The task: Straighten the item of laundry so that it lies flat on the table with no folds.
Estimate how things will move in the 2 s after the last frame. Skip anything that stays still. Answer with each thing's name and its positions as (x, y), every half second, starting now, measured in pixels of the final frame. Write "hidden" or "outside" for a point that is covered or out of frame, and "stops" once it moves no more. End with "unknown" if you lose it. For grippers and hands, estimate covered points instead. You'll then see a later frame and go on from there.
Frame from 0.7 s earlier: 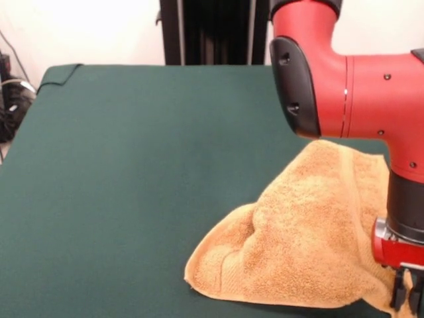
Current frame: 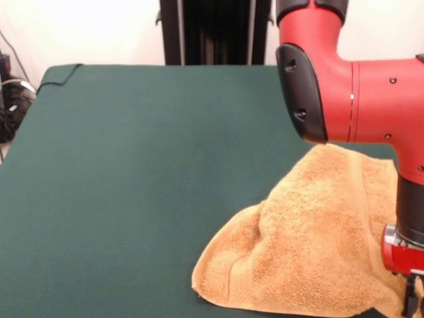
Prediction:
orange towel: (320, 242) (331, 249) (339, 253) (343, 255) (346, 256)

